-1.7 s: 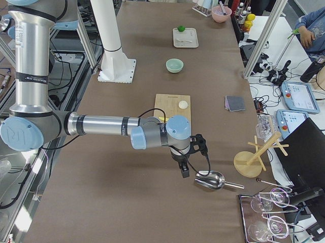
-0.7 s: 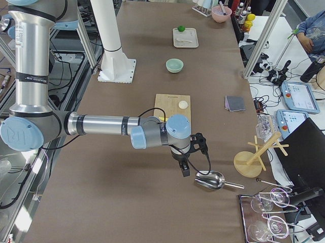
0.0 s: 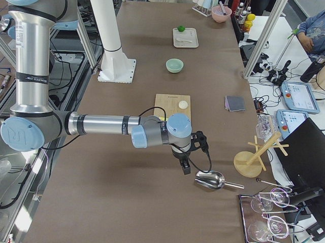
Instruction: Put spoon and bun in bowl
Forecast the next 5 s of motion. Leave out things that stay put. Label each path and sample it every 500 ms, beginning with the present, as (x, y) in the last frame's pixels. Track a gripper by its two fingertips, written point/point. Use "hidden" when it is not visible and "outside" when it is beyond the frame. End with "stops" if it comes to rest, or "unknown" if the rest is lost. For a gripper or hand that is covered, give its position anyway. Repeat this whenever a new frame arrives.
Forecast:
white spoon: (184, 41) (184, 41) (184, 41) (184, 41) (184, 41) (184, 41) (184, 41) (179, 51) (171, 64) (174, 63) (176, 64)
robot's left gripper: outside outside (188, 12)/(186, 15) (188, 28)/(186, 32) (187, 36)/(185, 39) (186, 39)/(185, 41) (188, 40)/(187, 41) (183, 52)/(183, 52) (176, 63)/(175, 64) (179, 63)/(178, 63) (180, 61)/(177, 64)
robot's right gripper: (180, 153)/(186, 170) (181, 149)/(187, 166) (181, 130)/(185, 146) (181, 110)/(185, 123) (181, 102)/(184, 113) (180, 100)/(183, 109) (181, 99)/(183, 106) (181, 94)/(183, 101) (182, 96)/(184, 103) (183, 96)/(186, 105) (183, 97)/(186, 107)

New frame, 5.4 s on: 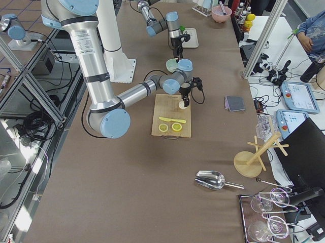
white round bun: (183, 104) (184, 95) (184, 85) (184, 77) (179, 70) (174, 64) stops
robot's left gripper: (181, 58)/(177, 62) (185, 54)/(182, 58) (192, 38)/(190, 40) (195, 14)/(192, 15) (194, 10)/(191, 11) (194, 10)/(191, 12) (195, 10)/(192, 12) (196, 4)/(193, 7) outside outside outside
robot's right gripper: (183, 98)/(186, 106) (182, 101)/(184, 106) (184, 97)/(184, 98) (183, 71)/(183, 72) (179, 58)/(179, 59) (178, 57)/(178, 62) (178, 70)/(179, 81) (182, 95)/(185, 107) (183, 123)/(188, 137) (181, 152)/(188, 168) (182, 155)/(189, 172)

